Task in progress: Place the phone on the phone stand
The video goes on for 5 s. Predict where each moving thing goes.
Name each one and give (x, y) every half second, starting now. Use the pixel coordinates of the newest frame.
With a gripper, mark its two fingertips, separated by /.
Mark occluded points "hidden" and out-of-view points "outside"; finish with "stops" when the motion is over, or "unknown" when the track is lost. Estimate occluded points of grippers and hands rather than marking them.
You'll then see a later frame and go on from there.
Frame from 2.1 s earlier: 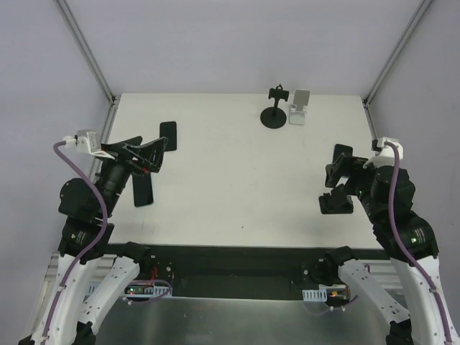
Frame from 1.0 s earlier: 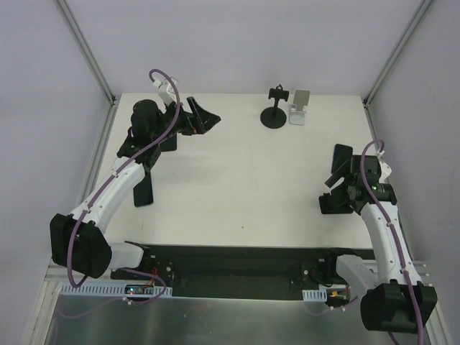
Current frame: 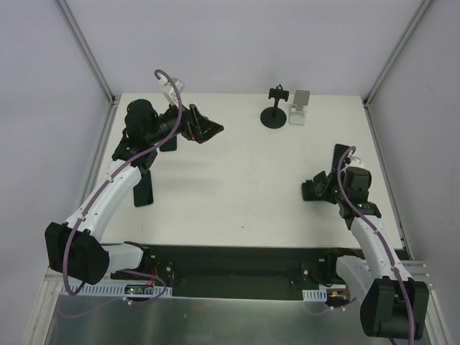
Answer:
black folding phone stand: (316, 188) (268, 195) (259, 198) (258, 202) (259, 202) (259, 202) (264, 201) (270, 199) (275, 198) stops
robot's left gripper: (209, 118)/(223, 125) (211, 121)/(225, 130) (214, 122)/(227, 132) (222, 131)/(229, 144) (251, 186)/(254, 198) (258, 186)/(260, 193) (261, 190)/(262, 192) (266, 190)/(267, 192) (273, 192)/(274, 193) (263, 198)/(268, 203) (252, 187)/(260, 196)
robot's right gripper: (316, 187)/(320, 188) (272, 195)/(275, 194) (264, 201)/(266, 200) (258, 208)/(273, 204) (278, 190)/(299, 187) (285, 188)/(308, 187) (289, 185)/(313, 186) (288, 187)/(311, 189) (290, 185)/(313, 188) (323, 164)/(344, 178) (336, 148)/(357, 159)

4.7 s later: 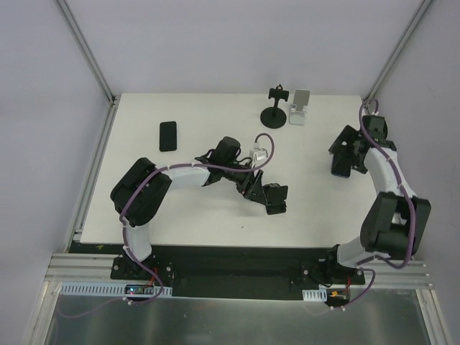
blue-edged phone: (342, 160) (342, 160) (343, 161) (341, 161) (339, 160) (337, 159) (328, 171) (320, 176) (317, 172) (311, 174) (303, 175)
robot's left gripper: (262, 195)/(268, 201) (250, 186)/(259, 194) (251, 184)/(260, 194) (251, 185)/(260, 194) (251, 185)/(260, 194) (251, 185)/(260, 194) (251, 185)/(260, 194) (251, 185)/(260, 194) (261, 190)/(265, 196) (270, 194)/(272, 198) (275, 194)/(275, 195)
robot's right gripper: (332, 153)/(353, 166) (335, 153)/(356, 162) (334, 160)/(355, 167) (332, 161)/(352, 166) (325, 162)/(348, 168) (329, 162)/(344, 167) (321, 172)/(337, 177) (311, 183)/(326, 189) (310, 177)/(326, 182) (306, 176)/(323, 179) (293, 183)/(310, 184)

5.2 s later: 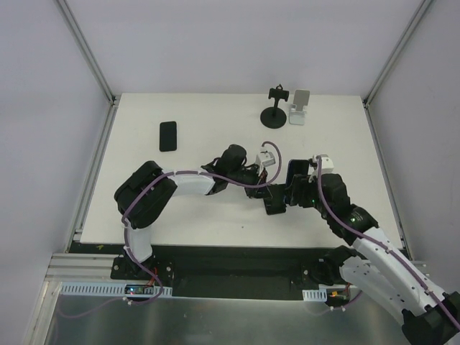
black folding phone stand: (275, 199) (272, 213) stops
blue-edged phone: (296, 181) (283, 197) (279, 204) (278, 207) (279, 208) (280, 210) (282, 211) (275, 209) stops
robot's left gripper: (273, 197)/(273, 197) (270, 214)/(270, 215) (261, 214)/(264, 223) (251, 215)/(254, 226) (252, 211)/(255, 222) stops
robot's right gripper: (287, 190)/(303, 188) (273, 211)/(290, 204) (270, 212)/(288, 206) (269, 216)/(286, 210) (267, 215)/(285, 211) (269, 218)/(288, 217) (272, 218)/(290, 215) (266, 216)/(284, 213) stops

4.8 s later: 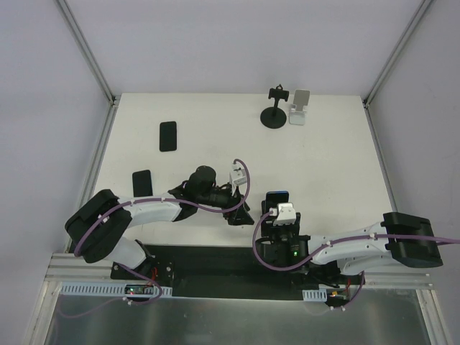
black round-base phone stand: (275, 110) (275, 110) (275, 110) (275, 110) (275, 110) (275, 110) (275, 110) (275, 110) (274, 109) (266, 116) (250, 150)
robot's left gripper: (251, 209)/(255, 221) (251, 210)/(255, 221) (251, 210)/(255, 222) (248, 203)/(253, 216) (239, 124)/(250, 134) (237, 147)/(246, 156) (239, 149)/(248, 159) (239, 149)/(247, 159) (239, 149)/(247, 159) (236, 150)/(244, 159) (208, 141)/(222, 149)
robot's right gripper: (266, 215)/(285, 213) (266, 214)/(284, 213) (263, 213)/(289, 210) (273, 198)/(301, 195) (290, 151)/(317, 154) (280, 96)/(302, 99) (280, 97)/(293, 97) (281, 100)/(290, 99) (282, 95)/(289, 94) (281, 99)/(281, 99) (258, 139)/(258, 139)

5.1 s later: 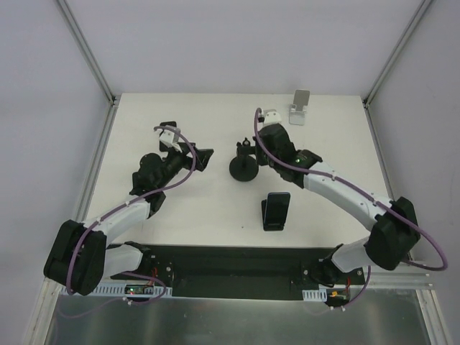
black round-base phone stand: (244, 162) (239, 187) (238, 193) stops
black phone: (142, 188) (142, 188) (142, 188) (142, 188) (142, 188) (142, 188) (142, 188) (142, 188) (142, 188) (145, 180) (150, 172)
robot's left gripper: (196, 143)/(212, 148) (191, 145)/(208, 148) (196, 142)/(213, 145) (178, 152)/(199, 150) (143, 172)/(166, 162) (133, 185)/(156, 177) (133, 188)/(154, 182) (133, 188)/(151, 184) (135, 187)/(152, 184) (138, 185)/(155, 182) (143, 167)/(161, 164)
robot's right gripper: (257, 150)/(258, 150) (253, 178)/(253, 178) (251, 187)/(252, 187) (239, 185)/(258, 182) (234, 190)/(259, 176) (242, 220)/(258, 198) (247, 219)/(262, 196) (246, 220)/(262, 197) (247, 218)/(264, 196) (243, 210)/(262, 190) (231, 198)/(252, 182)

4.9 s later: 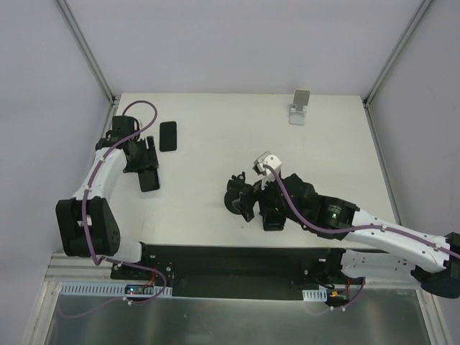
black phone: (147, 172) (169, 166) (183, 164) (185, 166) (185, 167) (199, 169) (270, 173) (278, 183) (267, 186) (257, 186) (245, 190)
robot's left gripper: (140, 169)/(158, 165) (167, 156)/(183, 159) (177, 158)/(193, 164) (179, 160)/(195, 166) (181, 161)/(196, 168) (184, 159)/(199, 169) (211, 181)/(217, 187) (222, 183)/(227, 188) (226, 182)/(232, 187) (229, 182)/(233, 185) (229, 181)/(230, 182)
robot's right gripper: (234, 201)/(255, 184) (218, 163)/(240, 154) (193, 145)/(209, 144) (187, 150)/(200, 149) (183, 157)/(188, 156) (197, 157)/(199, 157) (286, 156)/(288, 155) (277, 186)/(278, 185) (269, 180)/(270, 179) (257, 179)/(258, 177) (242, 184)/(243, 182)

